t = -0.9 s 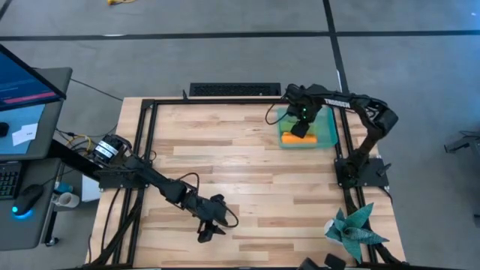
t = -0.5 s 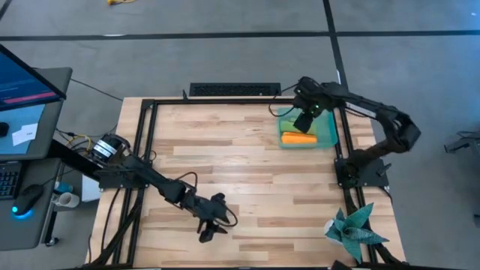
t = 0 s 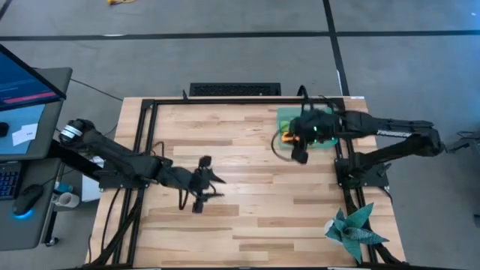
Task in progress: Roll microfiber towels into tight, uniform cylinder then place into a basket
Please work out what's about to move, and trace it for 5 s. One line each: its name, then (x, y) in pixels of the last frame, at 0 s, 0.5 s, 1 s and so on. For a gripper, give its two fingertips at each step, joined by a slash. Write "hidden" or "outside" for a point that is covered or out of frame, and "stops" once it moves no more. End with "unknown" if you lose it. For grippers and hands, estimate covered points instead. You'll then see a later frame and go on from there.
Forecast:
robot's left gripper: (227, 185)/(226, 196) (234, 183)/(233, 187) (240, 178)/(239, 178) (220, 172)/(220, 172) (199, 160)/(199, 160) (190, 158)/(190, 158) stops
robot's right gripper: (285, 139)/(286, 133) (279, 169)/(279, 163) (292, 170)/(291, 164) (295, 174)/(293, 168) (295, 167)/(295, 161) (296, 163)/(297, 157) (297, 159)/(298, 154) stops

